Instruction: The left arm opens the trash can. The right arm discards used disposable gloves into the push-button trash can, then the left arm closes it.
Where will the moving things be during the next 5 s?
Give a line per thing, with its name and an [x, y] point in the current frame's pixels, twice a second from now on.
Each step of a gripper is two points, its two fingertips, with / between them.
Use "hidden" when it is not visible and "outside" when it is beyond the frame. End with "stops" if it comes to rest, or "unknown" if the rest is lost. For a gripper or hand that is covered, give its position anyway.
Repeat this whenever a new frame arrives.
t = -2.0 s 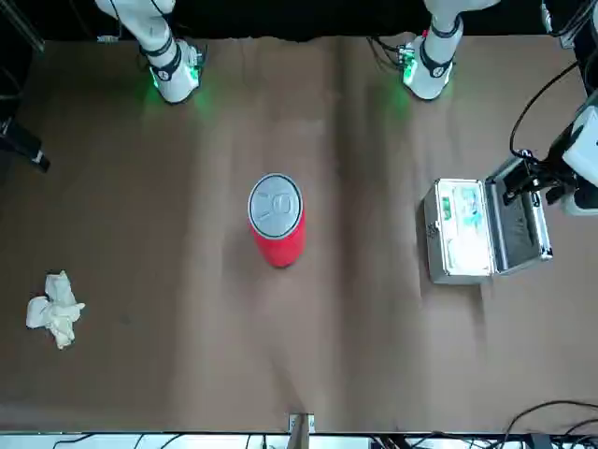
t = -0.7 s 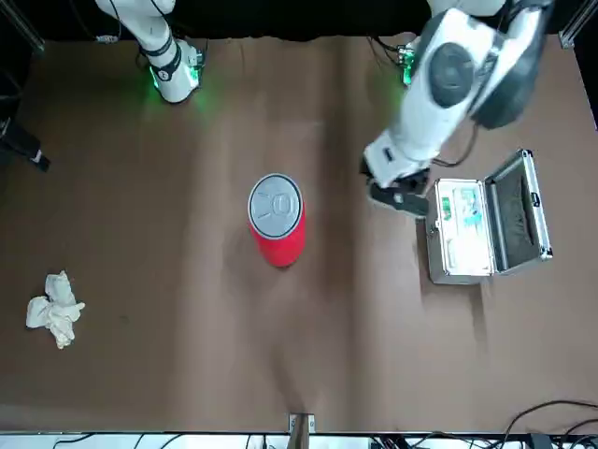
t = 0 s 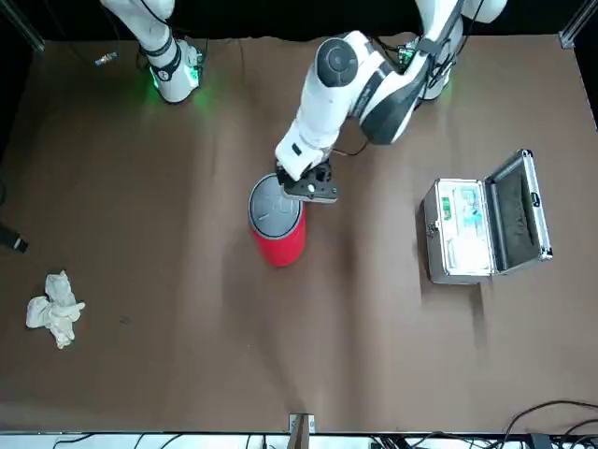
white disposable gloves: [56, 310] [56, 310] [56, 310] [56, 310] [56, 310] [56, 311] [56, 309] [55, 306] [51, 300] [50, 287] [121, 251]
left gripper: [23, 252]/[27, 246] [22, 293]/[25, 287] [43, 318]/[47, 312] [57, 318]/[60, 312] [64, 319]/[68, 313] [60, 319]/[63, 313] [54, 317]/[57, 312] [49, 313]/[53, 307] [41, 305]/[46, 298] [39, 292]/[46, 285] [112, 256]/[116, 248]
right gripper: [283, 187]/[280, 182] [256, 198]/[253, 194] [255, 205]/[252, 200] [255, 206]/[252, 201] [255, 206]/[252, 201] [260, 196]/[257, 191] [312, 207]/[309, 202] [382, 190]/[379, 186] [421, 183]/[418, 179] [430, 183]/[427, 179] [429, 183]/[427, 179]

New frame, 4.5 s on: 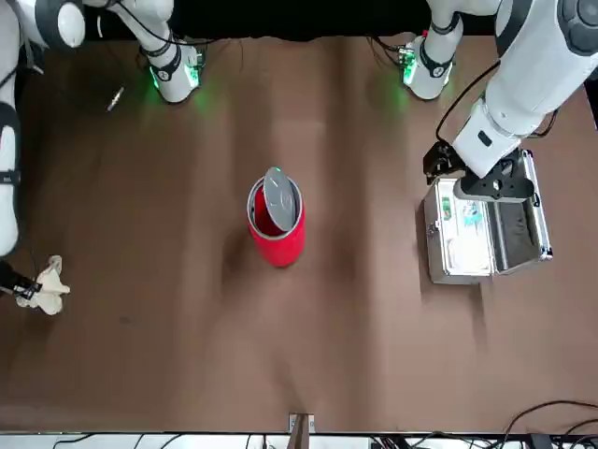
white disposable gloves: [46, 289] [116, 253] [186, 217] [231, 192] [250, 202] [259, 209] [266, 212] [271, 218] hidden hidden hidden
left gripper: [35, 295]/[41, 287] [108, 258]/[112, 251] [181, 222]/[182, 215] [225, 196]/[227, 189] [244, 210]/[246, 202] [255, 218]/[257, 208] [262, 220]/[264, 208] [265, 225]/[267, 210] [266, 222]/[269, 208] [263, 219]/[267, 206] [197, 215]/[201, 207]
right gripper: [430, 183]/[427, 179] [429, 183]/[427, 179] [429, 183]/[426, 179] [429, 183]/[426, 179] [429, 183]/[426, 179] [429, 183]/[426, 179] [429, 183]/[426, 179] [429, 183]/[426, 179] [429, 183]/[426, 179] [427, 182]/[424, 178] [395, 170]/[392, 165]

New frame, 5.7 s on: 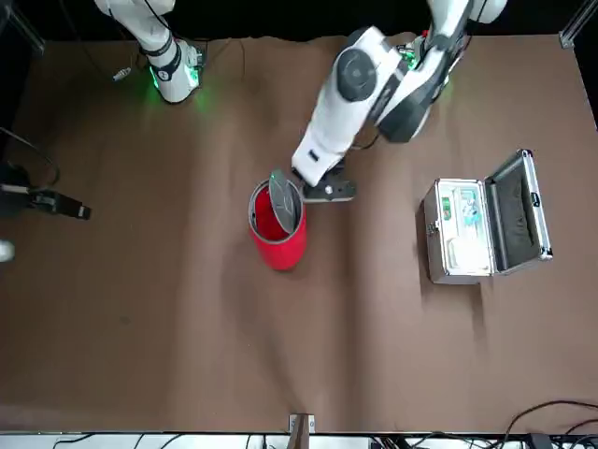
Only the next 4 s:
left gripper: [88, 218]/[91, 210] [59, 219]/[63, 211] [73, 206]/[77, 198] [70, 199]/[74, 191] [63, 197]/[67, 189] [57, 195]/[61, 188] [52, 193]/[56, 186] stops
right gripper: [300, 190]/[297, 185] [266, 196]/[264, 192] [255, 195]/[252, 190] [254, 199]/[251, 194] [258, 197]/[255, 192] [315, 202]/[312, 197] [392, 210]/[389, 205] [479, 194]/[476, 188] [496, 189]/[493, 184]

